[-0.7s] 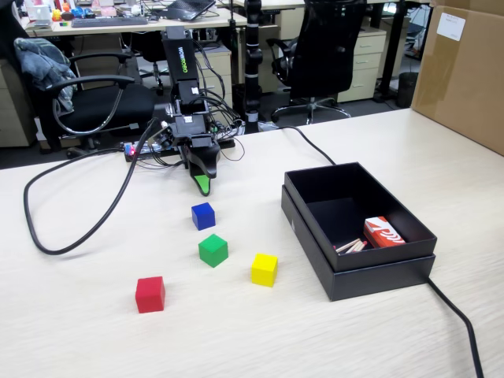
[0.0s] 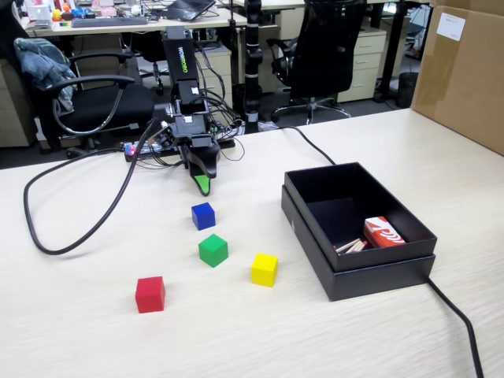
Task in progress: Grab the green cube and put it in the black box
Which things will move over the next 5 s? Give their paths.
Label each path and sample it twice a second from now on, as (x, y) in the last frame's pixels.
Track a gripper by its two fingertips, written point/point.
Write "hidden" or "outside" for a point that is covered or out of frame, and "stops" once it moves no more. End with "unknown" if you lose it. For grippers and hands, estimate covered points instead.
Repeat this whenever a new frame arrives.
green cube: (213, 250) (213, 250) (213, 250) (213, 250) (213, 250) (213, 250) (213, 250) (213, 250) (213, 249) (213, 249) (258, 179)
black robot gripper: (206, 195)/(213, 176) (206, 195)/(213, 176) (206, 195)/(213, 176) (206, 195)/(213, 177) (206, 189)/(212, 181) (211, 173)/(215, 167) (213, 194)/(220, 192) (212, 215)/(219, 216) (212, 234)/(217, 239) (211, 254)/(216, 261) (255, 187)/(264, 189)

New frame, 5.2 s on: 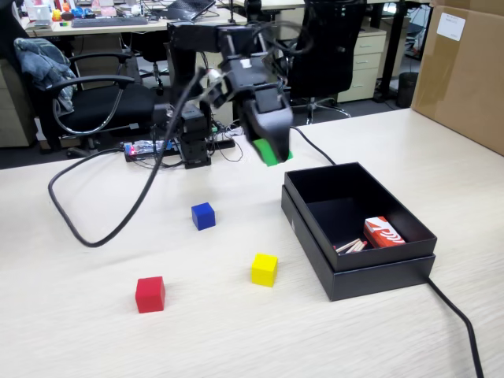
green cube: (276, 150) (305, 181) (322, 201) (321, 207) (319, 212) stops
black robot gripper: (273, 160)/(283, 161) (304, 190)/(315, 190) (315, 200)/(329, 198) (297, 182)/(317, 172) (280, 163)/(304, 146) (230, 153)/(246, 138) (203, 161)/(207, 150) (200, 187)/(205, 184) (201, 192)/(207, 180) stops

